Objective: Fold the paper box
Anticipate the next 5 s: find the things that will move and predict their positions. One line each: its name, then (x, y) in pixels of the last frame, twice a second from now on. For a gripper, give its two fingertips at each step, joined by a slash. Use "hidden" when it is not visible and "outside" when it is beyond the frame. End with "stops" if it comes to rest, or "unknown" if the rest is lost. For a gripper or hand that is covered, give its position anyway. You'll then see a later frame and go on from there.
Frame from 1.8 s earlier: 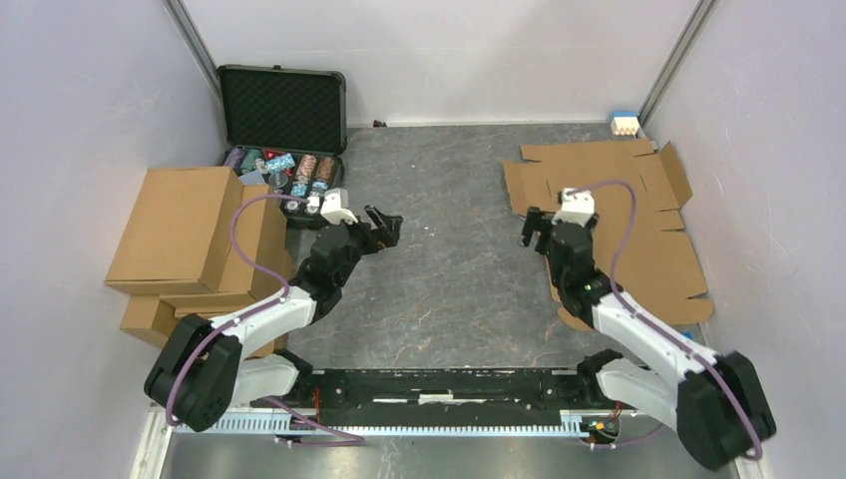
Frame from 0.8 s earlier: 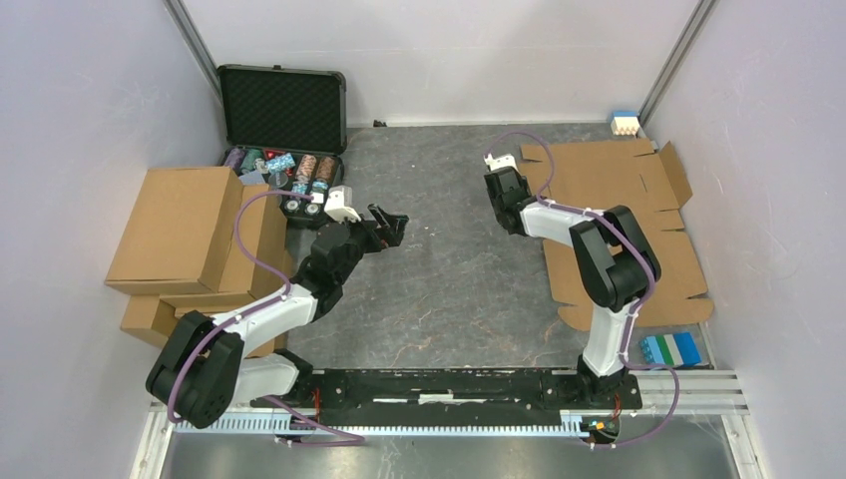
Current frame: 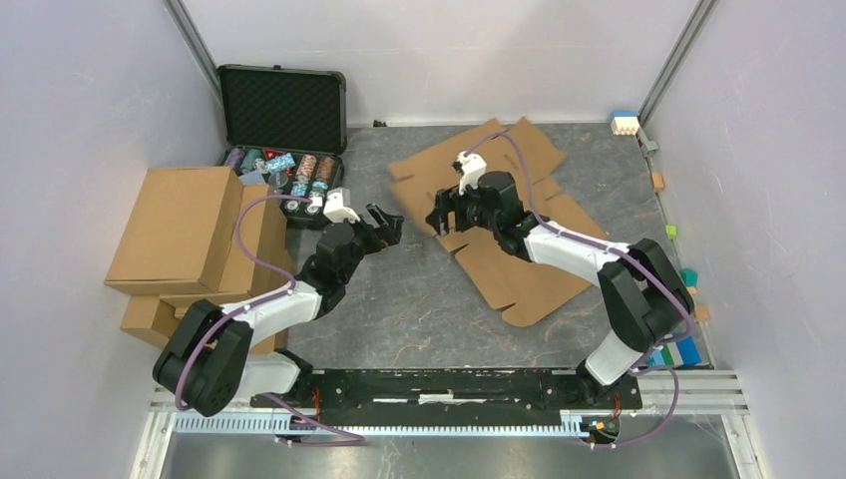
brown cardboard box blank: (500, 220) (483, 221) (482, 221) (486, 231) (479, 225) (472, 220) (466, 217) (462, 210) (463, 212) (470, 202) (479, 195)
robot's left gripper: (373, 224)/(400, 216) (369, 231)/(397, 218) (382, 240)/(391, 234) (391, 225)/(391, 225) (389, 221)/(389, 221) (380, 218)/(380, 218) (379, 222)/(379, 222) (378, 222)/(378, 222) (378, 223)/(378, 223) (376, 226)/(380, 224) (373, 224)/(396, 217)
robot's right gripper: (431, 216)/(456, 205) (490, 203)/(522, 203) (485, 218)/(515, 218) (484, 219)/(514, 219) (513, 219)/(545, 226) (529, 280)/(557, 297) (508, 288)/(523, 309) (512, 280)/(523, 293) (516, 291)/(525, 300) (528, 283)/(528, 283) (564, 254)/(564, 254)

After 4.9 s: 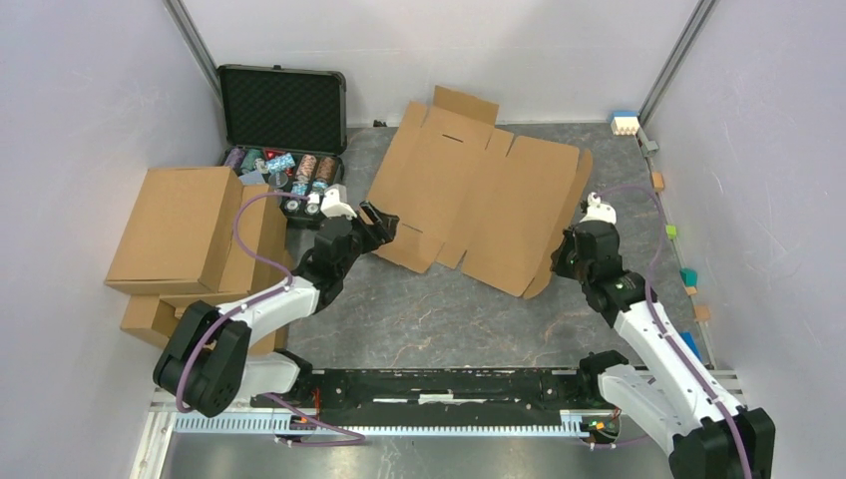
brown cardboard box blank: (476, 193) (493, 204) (494, 205) (493, 203) (492, 201) (489, 204) (486, 203) (482, 195) (475, 194) (470, 189) (479, 175)
robot's left gripper: (374, 224)/(395, 216) (375, 226)/(400, 217) (385, 228)/(406, 221) (405, 216)/(405, 216) (419, 225)/(423, 224) (418, 230)/(431, 227) (426, 223)/(426, 223) (411, 220)/(411, 220) (401, 217)/(401, 217) (397, 216)/(397, 216) (405, 215)/(405, 215)
robot's right gripper: (556, 255)/(556, 255) (587, 260)/(587, 260) (592, 252)/(592, 252) (578, 246)/(578, 246) (568, 240)/(568, 240) (566, 241)/(566, 241) (560, 242)/(560, 242) (574, 243)/(574, 243) (547, 262)/(547, 262) (543, 273)/(549, 271) (527, 282)/(558, 276)

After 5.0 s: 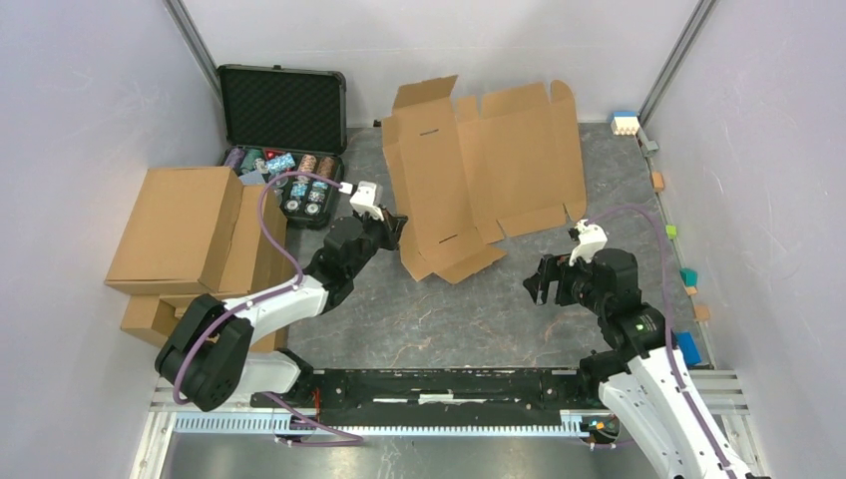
brown cardboard box blank: (480, 173) (491, 173) (504, 177) (507, 177) (511, 178) (515, 174) (511, 167) (521, 173) (528, 177) (534, 180) (538, 181)
robot's left gripper: (405, 215)/(405, 215) (414, 217)/(414, 217) (421, 219)/(421, 219) (422, 220)/(422, 220) (422, 220)/(422, 220) (425, 217)/(425, 217) (426, 219)/(426, 219) (430, 225)/(430, 225) (438, 234)/(438, 234) stops
robot's right gripper: (524, 282)/(555, 276) (495, 290)/(517, 296) (473, 280)/(489, 288) (474, 272)/(476, 273) (466, 290)/(467, 290) (460, 284)/(463, 284) (451, 280)/(467, 278) (460, 278)/(466, 278) (462, 279)/(464, 279) (456, 287)/(460, 286) (469, 265)/(484, 263)

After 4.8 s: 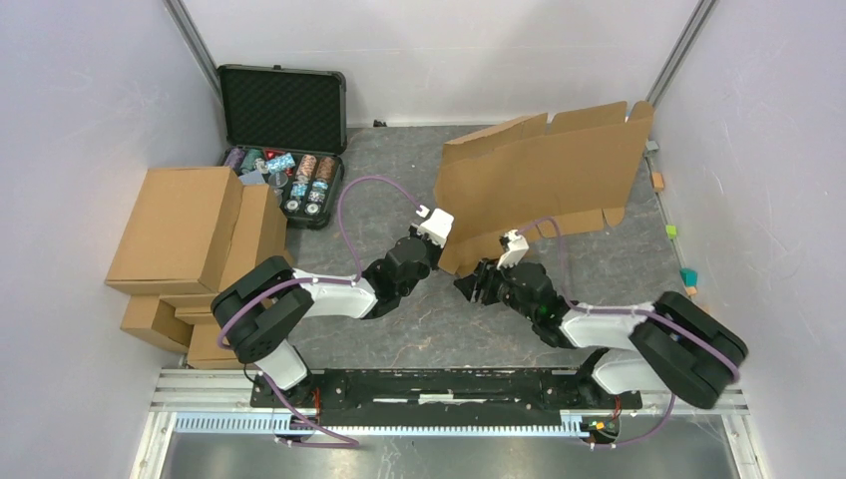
brown cardboard box blank: (538, 181) (538, 181) (539, 185) (542, 191) (545, 197) (549, 203) (553, 209) (566, 219) stops
robot's left gripper: (440, 232)/(440, 232) (441, 232)/(441, 232) (441, 232)/(441, 232) (436, 230)/(446, 235) (438, 230)/(438, 230) (439, 230)/(439, 230) (439, 233)/(439, 233) (451, 248)/(451, 248) (450, 249)/(450, 249) (435, 237)/(455, 245) (422, 207)/(444, 214)
robot's right gripper: (456, 280)/(471, 277) (474, 236)/(474, 236) (490, 258)/(490, 258) (485, 260)/(485, 260) (477, 263)/(477, 263) (472, 263)/(472, 263) (467, 267)/(467, 267) (472, 266)/(472, 266) (463, 269)/(463, 269) (463, 264)/(463, 264) (462, 262)/(462, 262)

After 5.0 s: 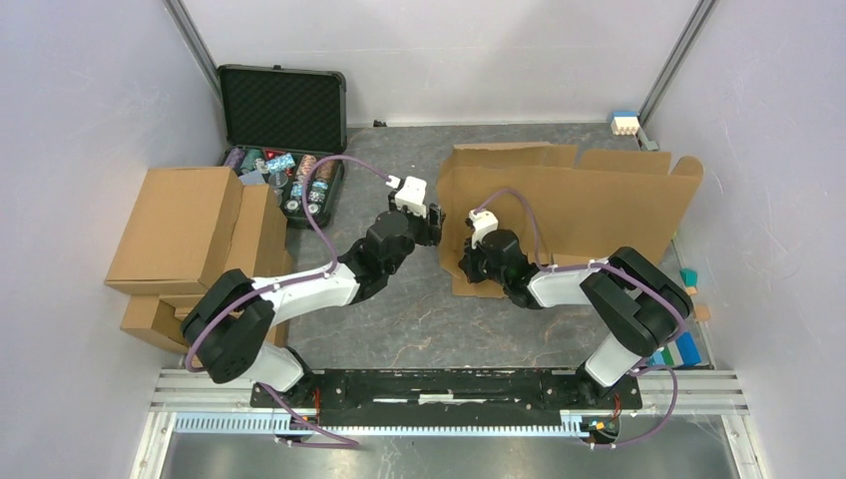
brown cardboard box blank: (563, 216) (559, 220) (555, 224) (545, 220) (534, 217) (529, 214) (527, 213) (529, 212) (530, 210) (531, 204) (525, 202)
robot's left gripper: (422, 205)/(444, 212) (448, 195)/(448, 195) (438, 213)/(438, 213) (430, 216)/(430, 216) (419, 212)/(419, 212) (411, 212)/(411, 212) (413, 211)/(413, 211) (415, 209)/(415, 209) (417, 204)/(417, 204) (422, 188)/(422, 188) (428, 181)/(428, 181)
robot's right gripper: (462, 262)/(462, 262) (460, 262)/(460, 262) (474, 266)/(480, 263) (519, 272)/(536, 270) (543, 271)/(571, 277) (603, 242)/(634, 260) (605, 223)/(638, 236) (620, 217)/(643, 231) (635, 201)/(654, 216) (630, 192)/(649, 205) (618, 192)/(631, 199)

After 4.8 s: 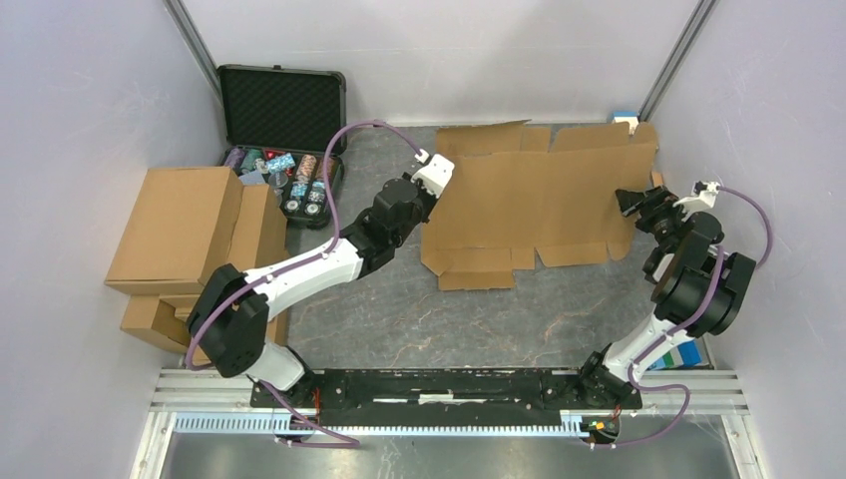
brown cardboard box blank: (535, 200) (504, 208) (489, 208) (487, 212) (485, 218) (486, 225) (496, 231) (495, 229) (489, 217) stops
robot's left gripper: (431, 185)/(431, 185) (412, 179)/(412, 179) (381, 182)/(381, 182) (381, 193)/(381, 193) (380, 203)/(380, 203) (378, 206)/(378, 206) (385, 206)/(385, 206) stops
robot's right gripper: (618, 191)/(637, 202) (592, 202)/(594, 203) (584, 230)/(584, 230) (580, 242)/(580, 242) (584, 223)/(584, 223) (577, 262)/(580, 263) (559, 266)/(588, 270) (562, 271)/(575, 272) (565, 252)/(566, 252) (557, 253)/(558, 254) (543, 279)/(556, 283)

